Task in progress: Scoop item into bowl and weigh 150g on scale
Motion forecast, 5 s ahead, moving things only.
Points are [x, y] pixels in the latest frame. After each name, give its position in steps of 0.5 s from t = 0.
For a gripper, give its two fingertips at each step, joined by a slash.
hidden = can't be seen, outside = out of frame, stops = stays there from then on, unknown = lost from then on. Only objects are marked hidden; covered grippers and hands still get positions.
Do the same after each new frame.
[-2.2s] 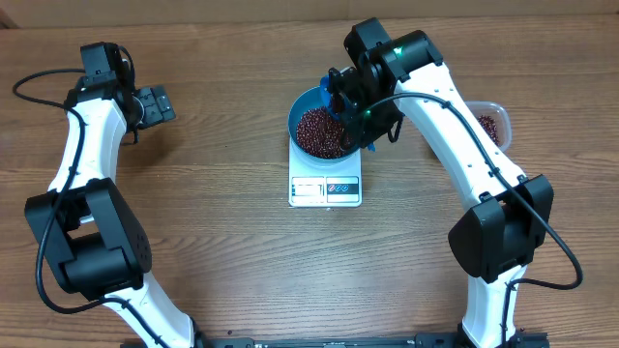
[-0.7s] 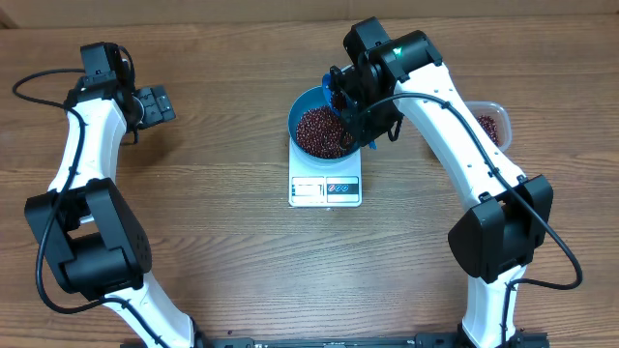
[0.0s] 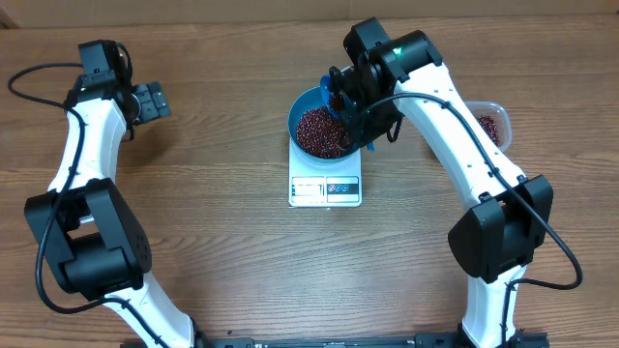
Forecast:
blue plastic scoop: [345, 106] [349, 102] [377, 93] [405, 83] [432, 84] [459, 88] [471, 90] [472, 89] [472, 90] [474, 96] [475, 102]
robot's left gripper: [113, 121]/[157, 106] [190, 124]/[225, 124] [247, 125]/[282, 145] [264, 134]/[295, 153] [295, 176]/[322, 201] [289, 187]/[319, 216] [283, 185]/[316, 213] [281, 188]/[316, 216] [290, 184]/[321, 214] [295, 184]/[324, 217] [295, 184]/[323, 217]
robot's right gripper: [359, 138]/[359, 138] [362, 134]/[362, 134] [359, 129]/[359, 129] [393, 117]/[393, 117] [454, 115]/[454, 115] [460, 118]/[460, 118] [466, 123]/[466, 123] [466, 122]/[466, 122] [466, 121]/[466, 121] [471, 136]/[471, 136] [471, 139]/[471, 139]

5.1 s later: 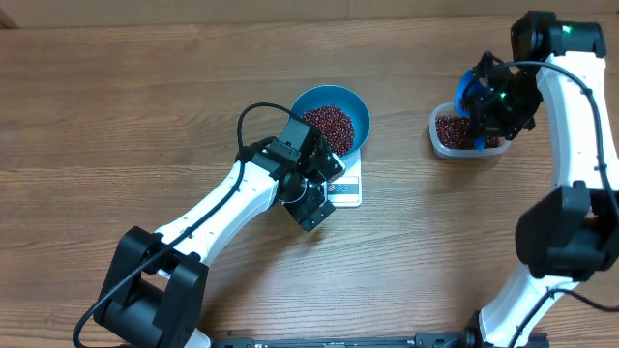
blue plastic scoop: [475, 103] [488, 116] [474, 123] hidden [476, 118] [495, 107] [481, 120] [477, 131] [476, 136] stops
robot's left gripper: [296, 184]/[323, 217] [301, 172]/[329, 205] stops
robot's right gripper: [472, 138]/[472, 138] [486, 147]/[486, 147] [476, 151]/[476, 151] [480, 145]/[480, 145] [483, 146]/[483, 146] [483, 139]/[483, 139] [467, 149]/[467, 149] [456, 147]/[470, 156] [452, 141]/[479, 161] [477, 128]/[514, 148] [482, 119]/[519, 138]

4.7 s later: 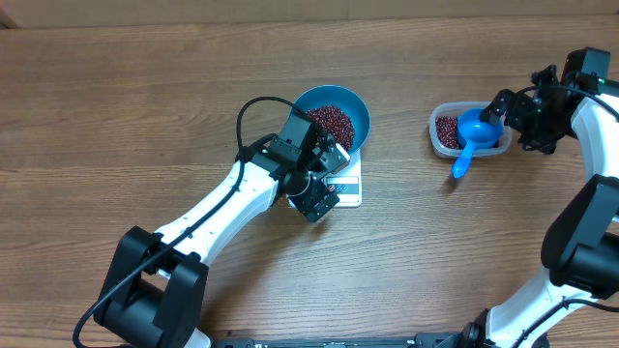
robot's left gripper: [302, 172]/[329, 205] [300, 175]/[328, 208] [290, 183]/[320, 215] [283, 183]/[314, 214] [283, 192]/[319, 218] [279, 193]/[319, 214] [280, 191]/[320, 212] stops

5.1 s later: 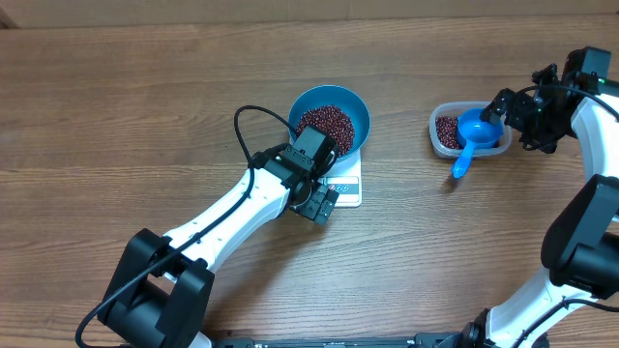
robot's right gripper: [482, 119]/[520, 138] [482, 119]/[520, 138] [482, 119]/[520, 138] [493, 105]/[534, 123] [578, 113]/outside [551, 221]/outside [504, 186]/[576, 185] [476, 185]/[539, 179] [456, 190]/[508, 188] [452, 194]/[503, 192] [452, 194]/[503, 192]

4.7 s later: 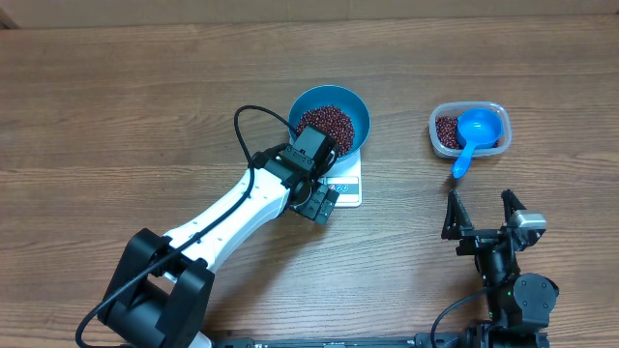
robot's left gripper: [282, 188]/[323, 207] [282, 188]/[323, 207] [282, 188]/[323, 207] [282, 188]/[323, 207] [271, 201]/[312, 221] [190, 163]/[247, 171] [118, 240]/[185, 235] [73, 295]/[151, 284] [58, 254]/[138, 245] [106, 195]/[169, 189] [130, 193]/[186, 187]

